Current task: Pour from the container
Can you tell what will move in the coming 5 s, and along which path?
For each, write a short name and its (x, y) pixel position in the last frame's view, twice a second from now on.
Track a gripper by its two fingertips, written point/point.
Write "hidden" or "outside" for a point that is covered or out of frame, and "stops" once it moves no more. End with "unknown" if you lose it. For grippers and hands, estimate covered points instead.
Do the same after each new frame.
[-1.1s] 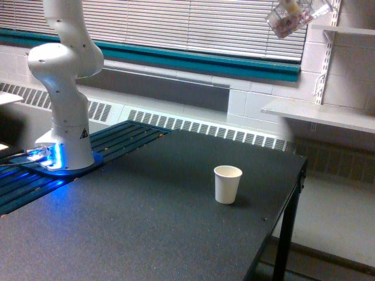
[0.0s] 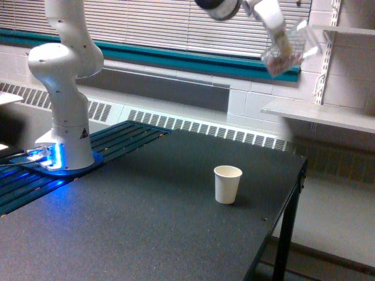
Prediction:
clear plastic cup: (292, 49) (274, 91) (253, 112) (230, 129) (214, 143) (209, 148) (207, 151) (206, 154) (208, 154) (211, 153) (211, 153)
small pink beads: (282, 63) (264, 103) (244, 123) (222, 139) (205, 152) (201, 156) (199, 160) (198, 162) (199, 162) (202, 161) (202, 160)
gripper: (289, 52)/(289, 52) (270, 99)/(270, 99) (252, 116)/(252, 116) (230, 131)/(229, 131) (213, 146)/(213, 145) (202, 155)/(202, 155) (204, 157)/(204, 157) (204, 157)/(204, 157) (206, 158)/(205, 158) stops

